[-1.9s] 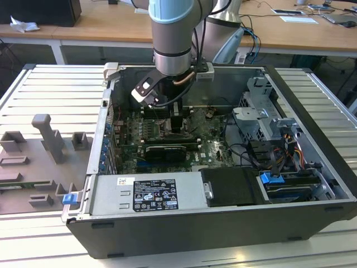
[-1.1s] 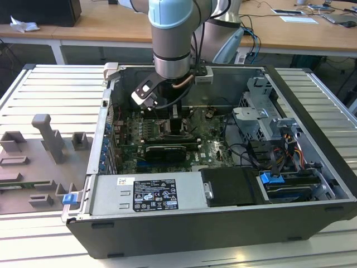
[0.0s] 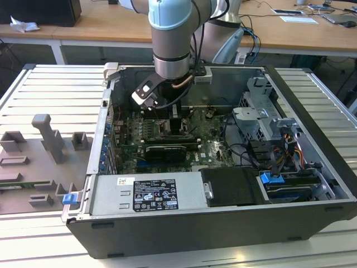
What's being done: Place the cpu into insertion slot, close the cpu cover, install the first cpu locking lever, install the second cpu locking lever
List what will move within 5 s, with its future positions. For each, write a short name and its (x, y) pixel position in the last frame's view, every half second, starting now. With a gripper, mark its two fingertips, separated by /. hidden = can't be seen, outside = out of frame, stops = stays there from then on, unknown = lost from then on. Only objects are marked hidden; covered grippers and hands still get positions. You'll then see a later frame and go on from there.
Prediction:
gripper: (175, 134)/(174, 122) (175, 135)/(174, 124) (175, 136)/(174, 124) (175, 136)/(174, 124) (175, 137)/(174, 123) (175, 133)/(174, 121) (175, 127)/(175, 126) (175, 126)/(175, 126) (175, 125)/(175, 125) (176, 124)/(176, 124) (178, 123)/(178, 123)

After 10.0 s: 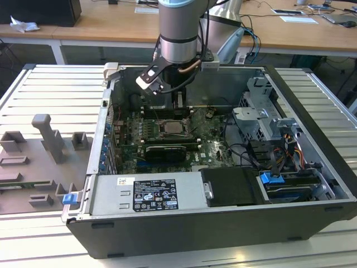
gripper: (178, 120)/(178, 120) (178, 119)/(178, 119) (178, 119)/(178, 119) (178, 119)/(178, 119) (178, 118)/(178, 118) (178, 117)/(178, 117) (178, 117)/(178, 116) (178, 116)/(178, 116) (178, 115)/(178, 115) (179, 114)/(179, 114) (182, 113)/(182, 113)

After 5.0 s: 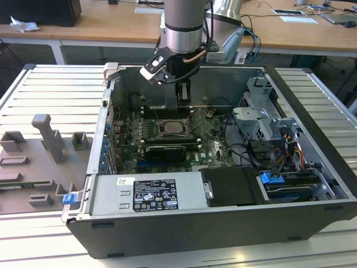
gripper: (182, 113)/(182, 113) (183, 113)/(183, 113) (183, 113)/(183, 113) (184, 113)/(184, 113) (191, 113)/(191, 113) (194, 110)/(194, 110) (201, 109)/(201, 109) (206, 109)/(206, 109) (210, 110)/(210, 110) (210, 115)/(210, 115) (209, 117)/(209, 117)

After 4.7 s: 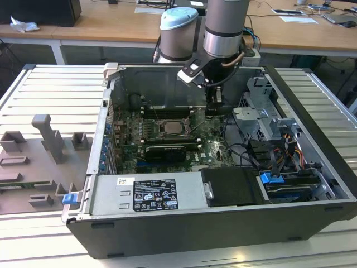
gripper: (210, 116)/(210, 116) (209, 117)/(209, 117) (209, 117)/(209, 117) (209, 118)/(208, 118) (208, 118)/(208, 118) (208, 118)/(208, 118) (206, 118)/(206, 118) (202, 118)/(202, 118) stops

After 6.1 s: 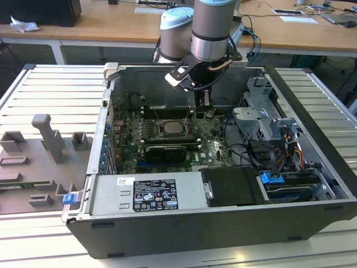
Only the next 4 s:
metal CPU socket cover: (189, 118) (189, 118) (188, 118) (185, 119) (177, 125) (174, 127) stops
gripper: (199, 118)/(199, 118) (199, 118)/(199, 118) (198, 118)/(198, 118) (194, 119)/(194, 118) (191, 119)/(191, 119) (188, 119)/(188, 119) (184, 121)/(184, 121) (181, 123)/(181, 123) (177, 125)/(177, 125)

